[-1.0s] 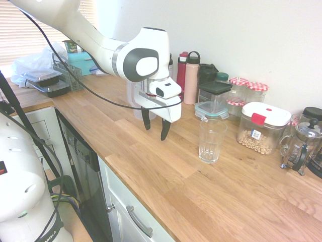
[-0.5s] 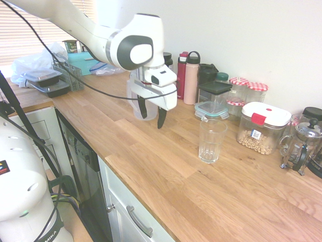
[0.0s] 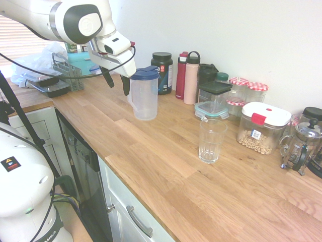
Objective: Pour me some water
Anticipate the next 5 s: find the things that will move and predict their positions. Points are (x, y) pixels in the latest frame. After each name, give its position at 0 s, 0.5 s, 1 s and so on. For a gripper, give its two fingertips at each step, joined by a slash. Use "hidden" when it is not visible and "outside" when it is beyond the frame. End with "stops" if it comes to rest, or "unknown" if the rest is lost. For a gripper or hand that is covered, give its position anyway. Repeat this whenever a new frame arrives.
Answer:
clear plastic pitcher with blue lid: (144, 93) (144, 93) (144, 93) (145, 93) (147, 93) (146, 85) (139, 89) (136, 114) (190, 138) (229, 145) (231, 144)
gripper: (128, 92)/(113, 85) (136, 93)/(122, 87) (138, 92)/(126, 88) (136, 90)/(129, 87) (134, 89)/(132, 88) (135, 83)/(134, 82) (127, 82)/(126, 82) (120, 100)/(118, 100) (168, 139)/(165, 138) (236, 126)/(232, 125) (237, 119)/(233, 119)

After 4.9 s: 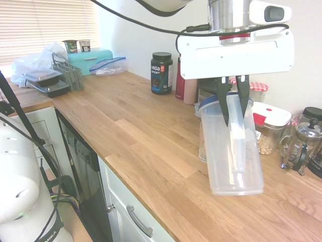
clear plastic pitcher with blue lid: (231, 144) (230, 143) (226, 143) (222, 143) (218, 143) (181, 125) (154, 90) (147, 89) (141, 90) (146, 94) (147, 95)
gripper: (236, 119)/(233, 119) (234, 117)/(231, 117) (233, 116)/(230, 116) (238, 109)/(234, 109) (229, 133)/(226, 133) (186, 124)/(182, 123) (148, 86)/(146, 86) (135, 83)/(134, 82) (132, 88)/(131, 88) (138, 93)/(136, 93) (139, 94)/(137, 94)

